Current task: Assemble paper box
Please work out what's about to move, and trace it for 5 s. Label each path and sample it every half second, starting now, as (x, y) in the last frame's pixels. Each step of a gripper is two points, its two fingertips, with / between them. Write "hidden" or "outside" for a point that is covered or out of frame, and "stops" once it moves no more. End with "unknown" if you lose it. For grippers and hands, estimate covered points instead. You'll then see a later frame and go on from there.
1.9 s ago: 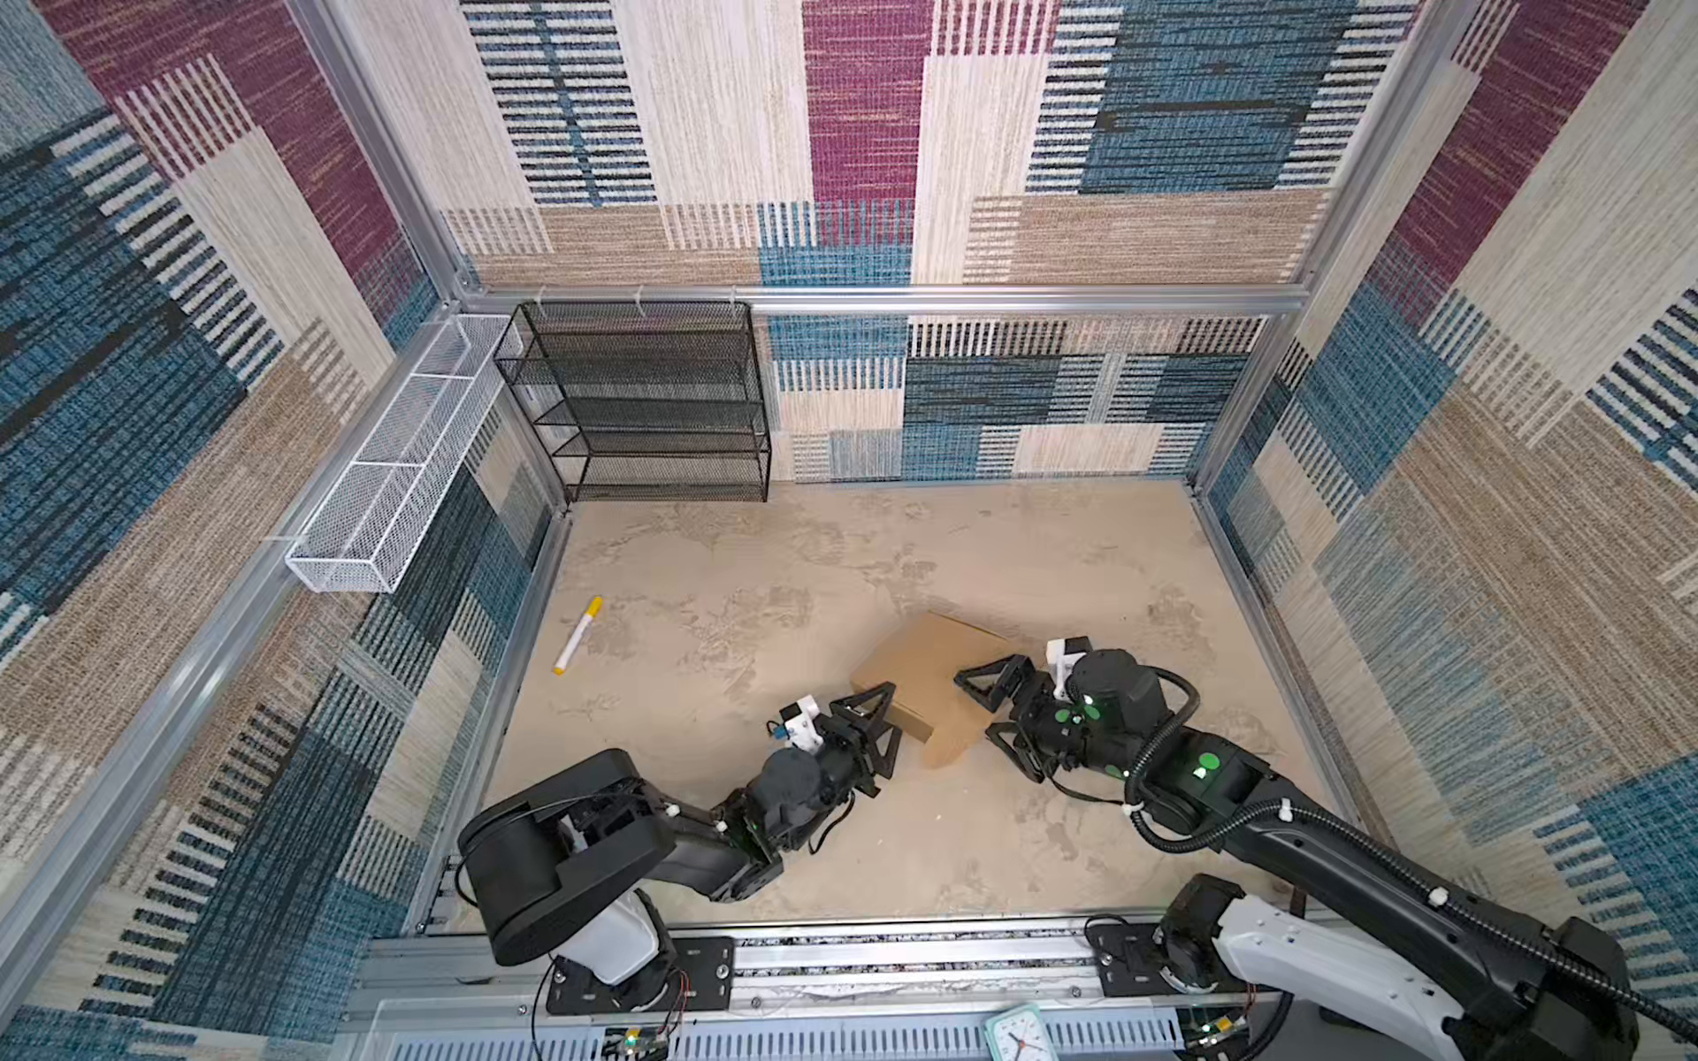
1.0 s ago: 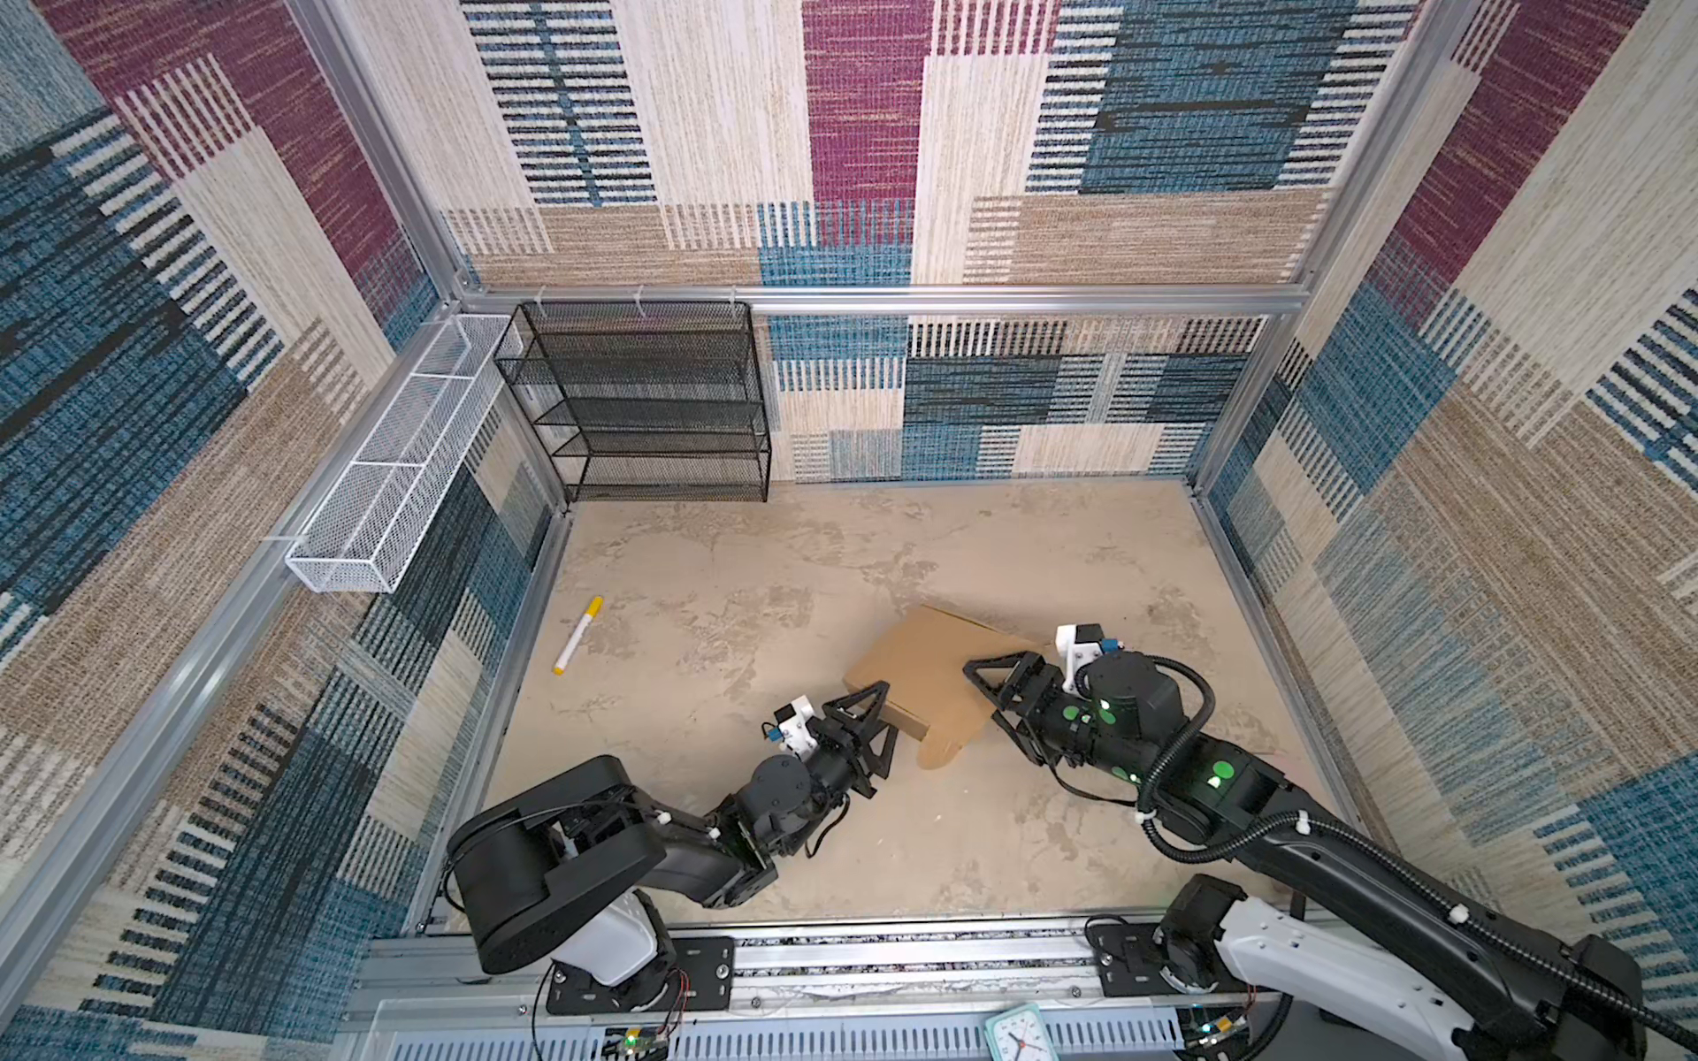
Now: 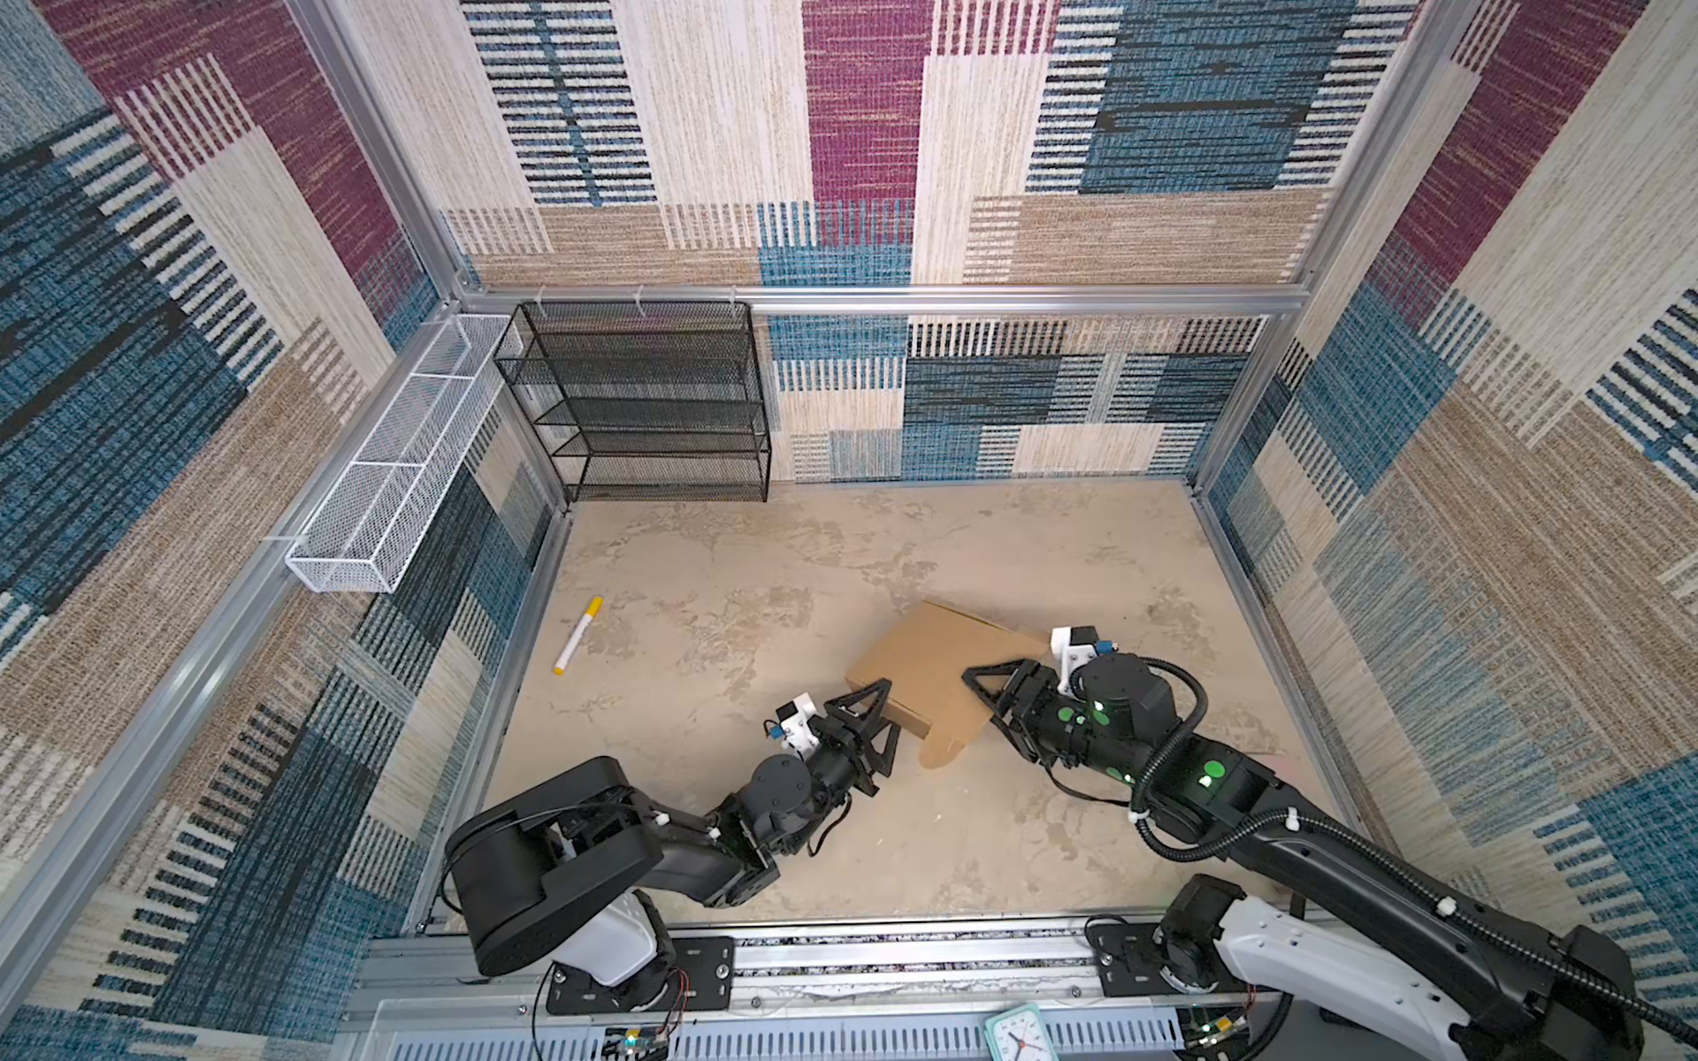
brown cardboard box: (942, 676) (950, 673) (960, 667) (966, 674) (974, 715) (976, 742) stops
robot's left gripper: (900, 711)/(889, 683) (901, 708)/(890, 680) (900, 706)/(880, 661) (815, 692)/(808, 650) (774, 769)/(787, 723) (785, 791)/(803, 744) (833, 772)/(859, 727) (891, 758)/(921, 715) (918, 755)/(946, 714) (935, 743)/(961, 703) (959, 732)/(984, 693)
robot's right gripper: (966, 674)/(983, 702) (970, 671)/(985, 698) (984, 659)/(1000, 686) (995, 643)/(1019, 664) (980, 665)/(1011, 678) (983, 686)/(1020, 696) (1029, 683)/(1065, 696) (1019, 748)/(1050, 761) (1007, 778)/(1034, 792) (997, 788)/(1022, 802) (982, 801)/(1006, 814)

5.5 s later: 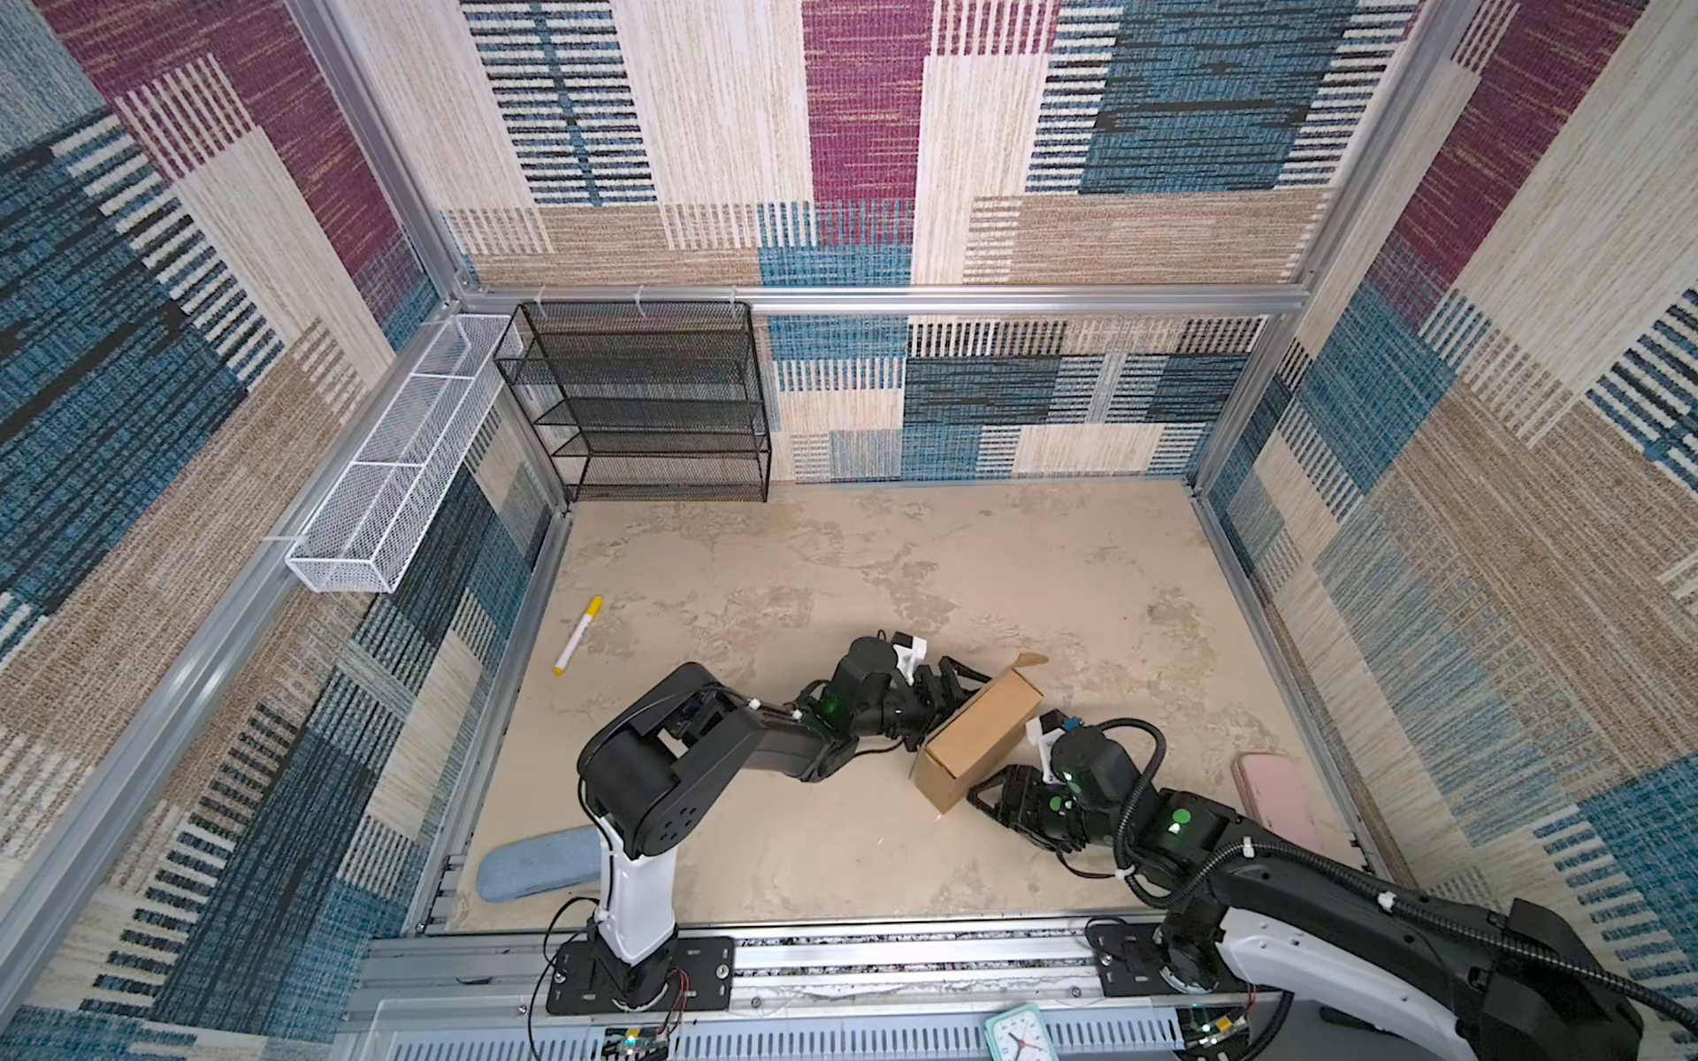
robot's left gripper: (971, 724)/(997, 687) (976, 722)/(1002, 686) (954, 719)/(987, 683) (887, 670)/(925, 635) (808, 712)/(858, 685) (791, 803)/(845, 775) (817, 819)/(868, 788) (850, 795)/(896, 763) (872, 778)/(916, 746) (864, 769)/(909, 737) (819, 777)/(872, 748)
robot's right gripper: (969, 796)/(993, 811) (962, 802)/(989, 817) (958, 799)/(985, 815) (975, 771)/(1008, 782) (1036, 718)/(1080, 729) (1053, 719)/(1095, 743) (1047, 713)/(1084, 741) (1030, 706)/(1063, 733) (1025, 717)/(1055, 743) (1029, 729)/(1057, 756) (1048, 709)/(1080, 736)

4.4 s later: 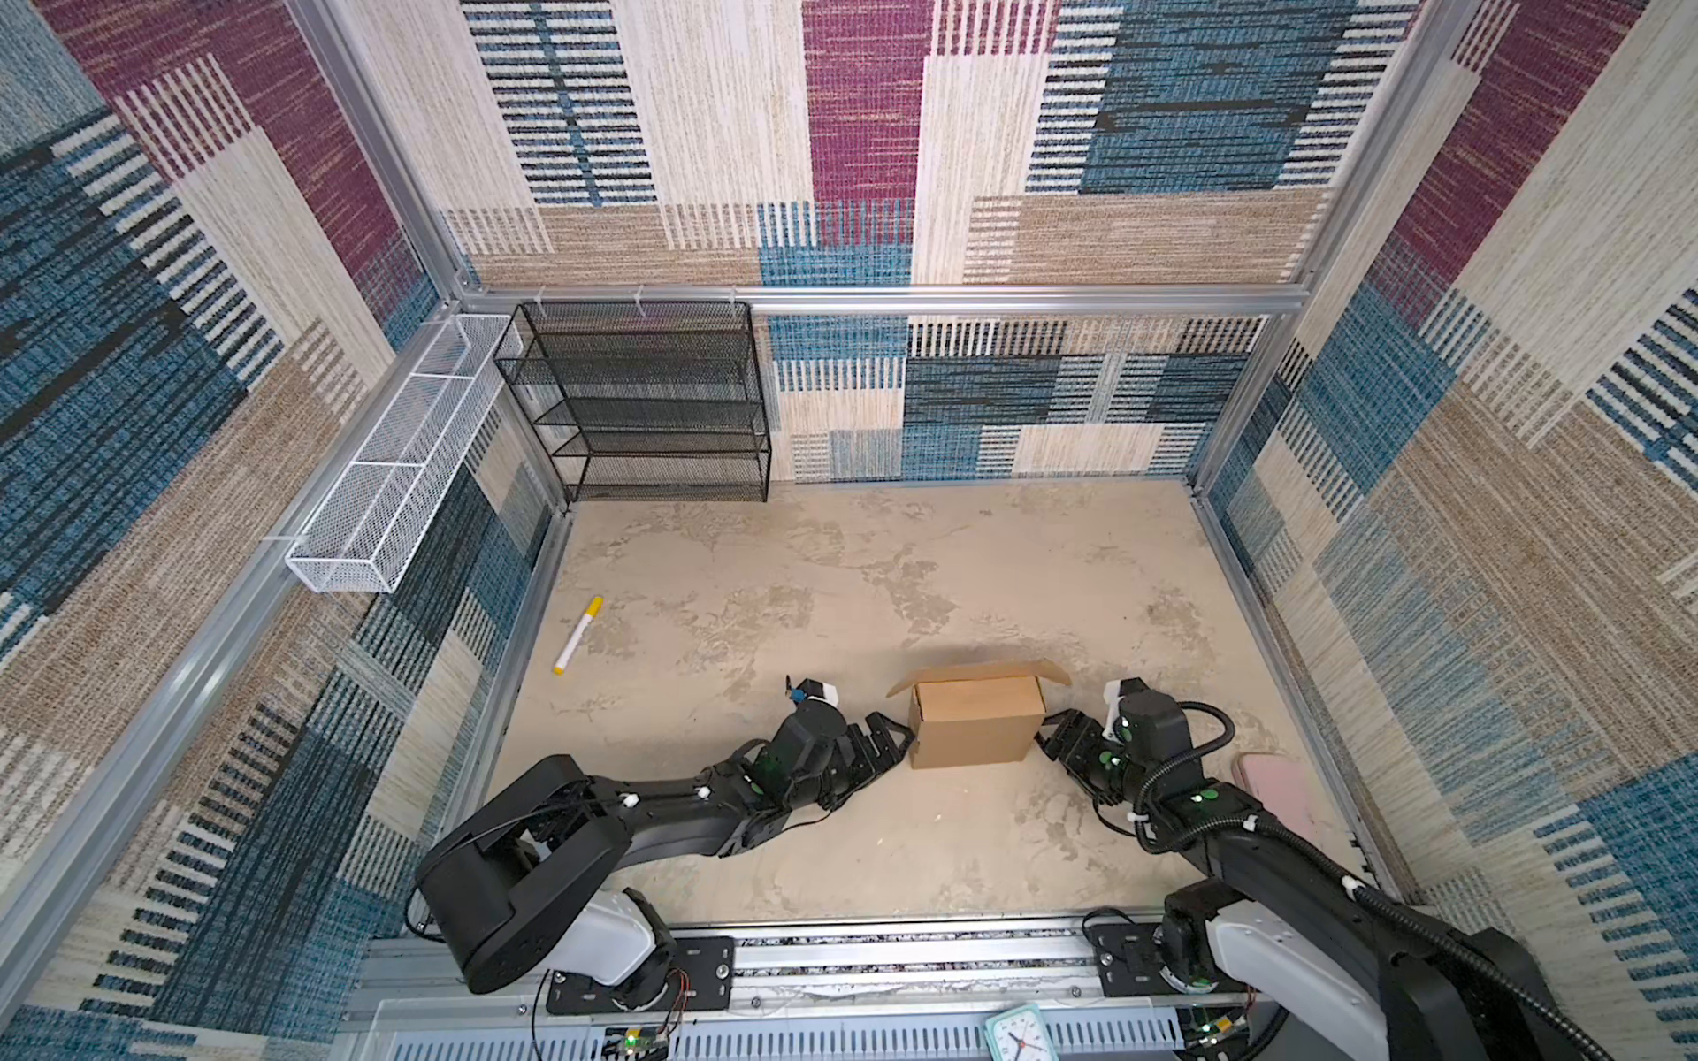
robot's left gripper: (867, 769)/(912, 737) (827, 777)/(878, 746) (795, 717)/(859, 708) (817, 676)/(883, 693) (841, 676)/(898, 699) (853, 669)/(900, 691) (863, 671)/(898, 688) (869, 673)/(894, 686) stops
robot's right gripper: (1030, 726)/(1058, 753) (1043, 720)/(1073, 747) (1073, 658)/(1110, 673) (1040, 642)/(1072, 641) (1026, 651)/(1049, 646) (1026, 655)/(1047, 650) stops

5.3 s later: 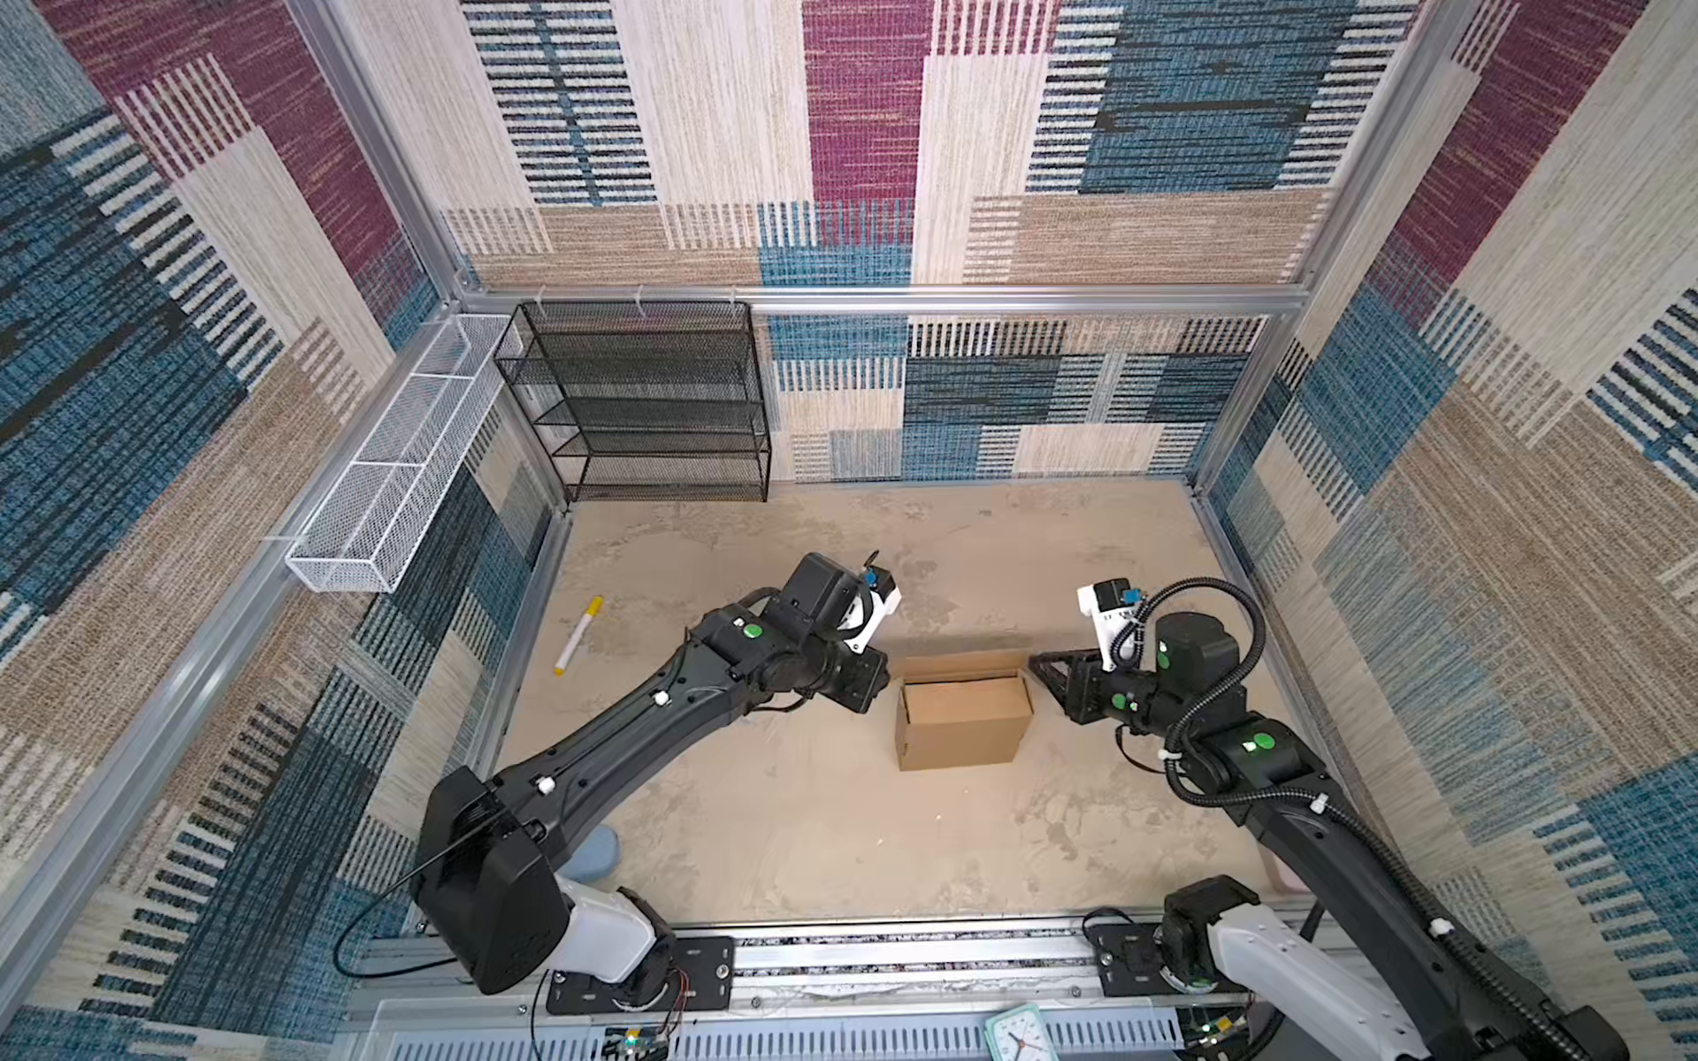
brown cardboard box: (960, 711) (958, 714) (952, 716) (950, 719) (950, 722) (950, 728) (950, 735) (955, 741) stops
robot's left gripper: (877, 676)/(887, 681) (880, 678)/(888, 681) (886, 683)/(890, 684) (886, 693)/(888, 694) (887, 697)/(889, 697) (893, 706)/(895, 706) (890, 717)/(892, 717) (896, 728)/(898, 728) stops
robot's right gripper: (1029, 662)/(1038, 660) (1030, 663)/(1031, 663) (1025, 669)/(1026, 669) (1016, 674)/(1017, 674) (1014, 676)/(1015, 676) (1013, 682)/(1014, 682) (1015, 688)/(1015, 688) (1019, 698)/(1020, 698) stops

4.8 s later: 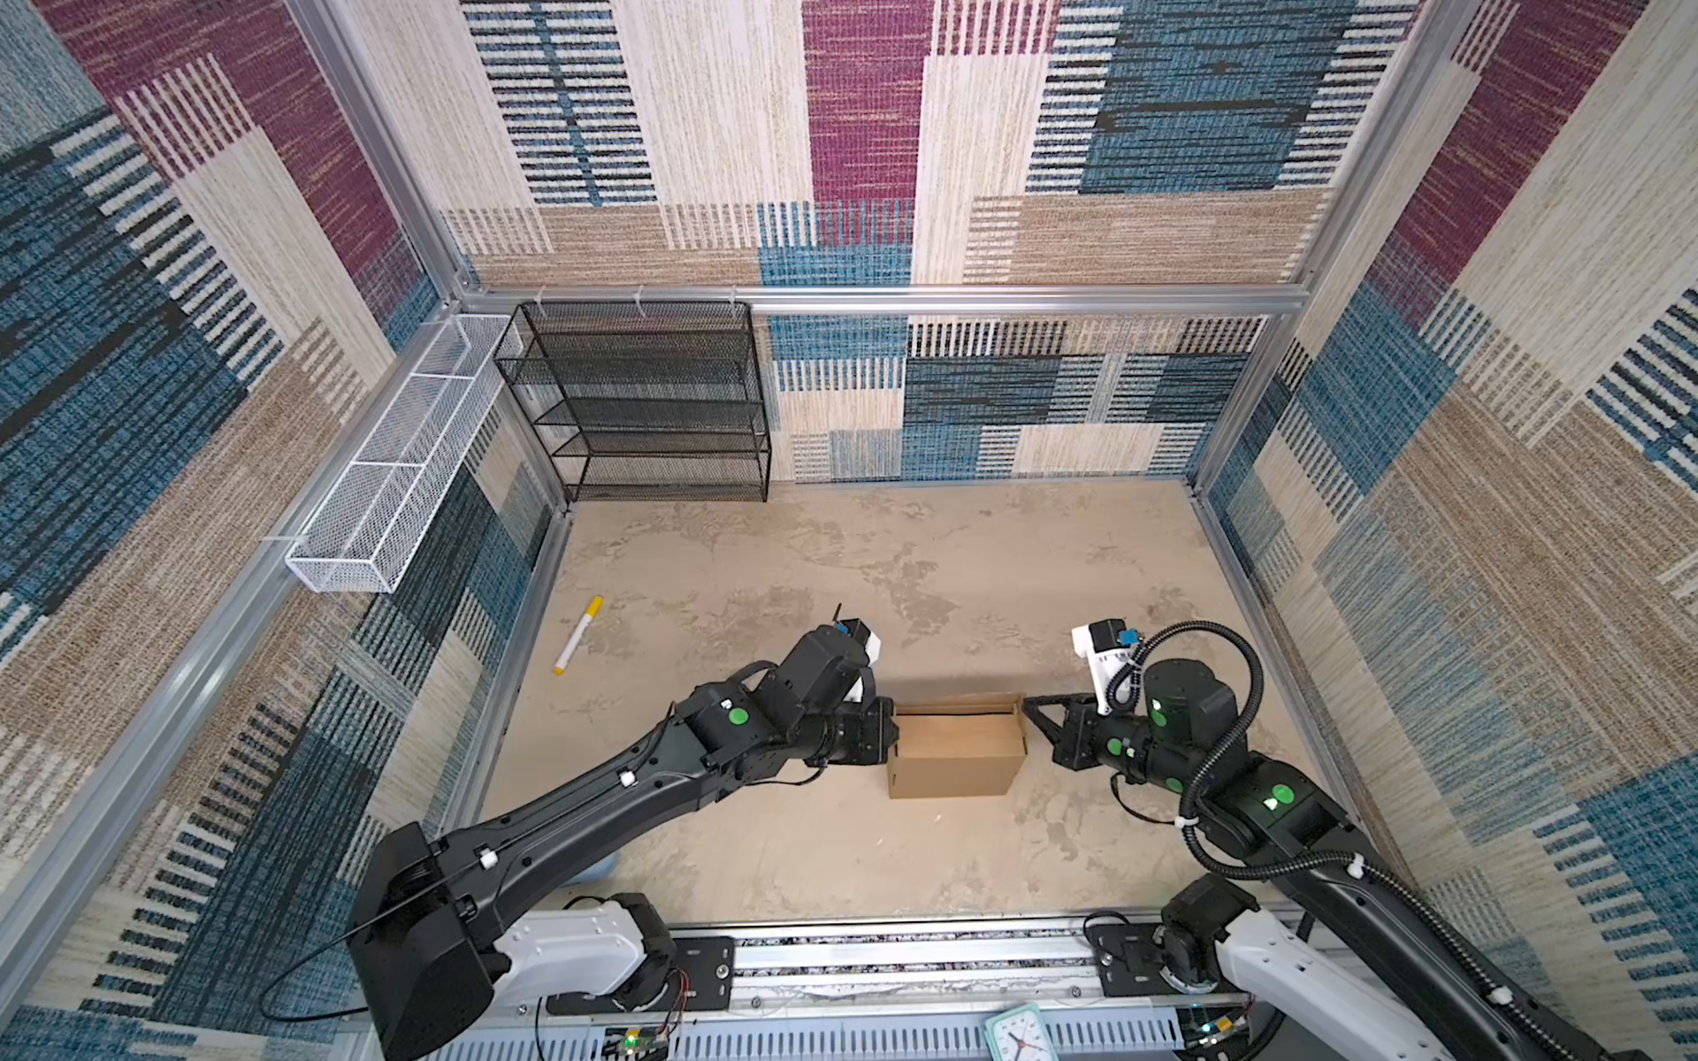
robot's left gripper: (895, 736)/(897, 736) (895, 737)/(897, 737) (892, 739)/(895, 740) (891, 745)/(893, 745) (897, 749)/(900, 749) (889, 754)/(904, 755) (860, 750)/(899, 752) (837, 713)/(881, 718) (864, 681)/(908, 686) (878, 711)/(916, 715) (879, 724)/(914, 727)
robot's right gripper: (1023, 707)/(1023, 707) (1024, 711)/(1025, 711) (1023, 716)/(1024, 716) (1020, 730)/(1021, 729) (1026, 733)/(1027, 733) (1031, 735)/(1032, 735) (1032, 738)/(1042, 738) (1039, 701)/(1049, 700) (983, 674)/(993, 673) (981, 699)/(989, 698) (985, 713)/(991, 712)

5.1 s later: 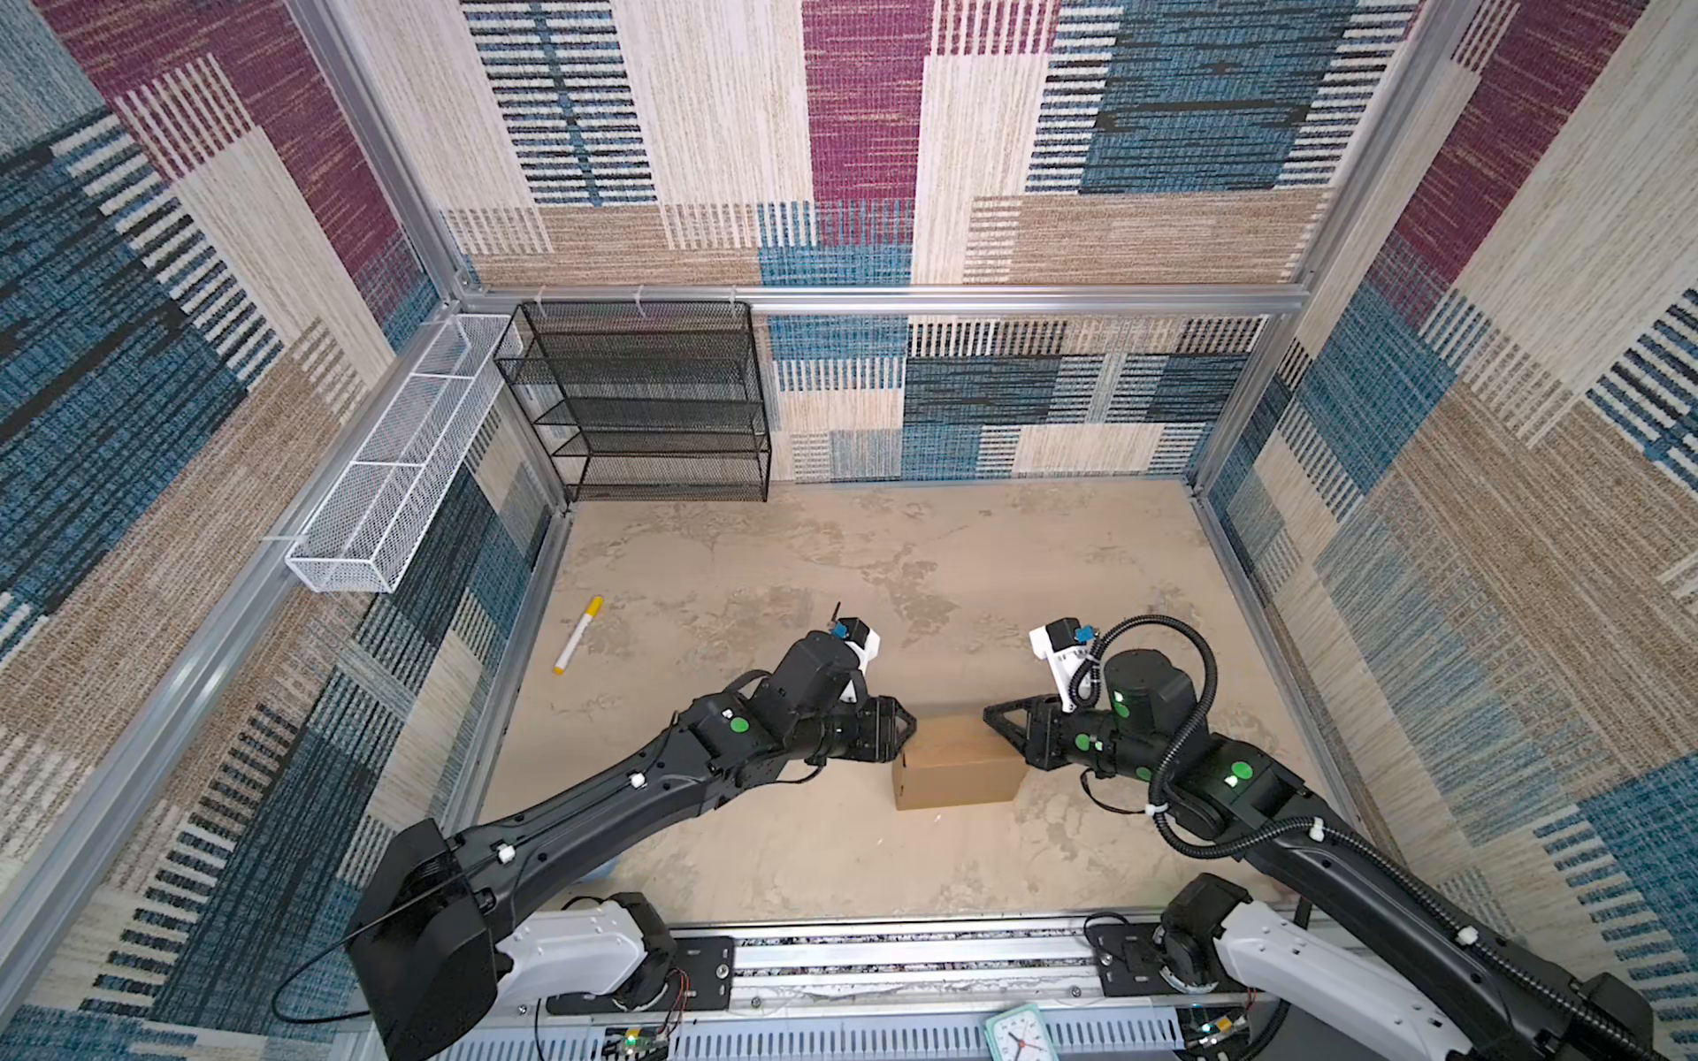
brown cardboard box: (958, 761) (960, 761) (960, 761) (960, 766) (963, 764) (961, 766) (963, 769) (963, 771) (913, 708) stops
robot's left gripper: (879, 724)/(914, 727) (884, 729)/(917, 731) (882, 732)/(914, 734) (885, 736)/(916, 738) (861, 734)/(898, 736) (859, 743)/(896, 744) (867, 768)/(901, 770) (873, 788)/(906, 790) (847, 818)/(883, 820) (816, 722)/(881, 727) (701, 641)/(771, 632)
robot's right gripper: (985, 714)/(991, 713) (991, 720)/(996, 719) (998, 713)/(1003, 712) (1002, 730)/(1005, 729) (1011, 711)/(1017, 711) (1007, 729)/(1011, 729) (1014, 745)/(1017, 745) (1002, 757)/(1004, 757) (1009, 822)/(1012, 822) (955, 740)/(1006, 734) (1037, 603)/(1106, 610)

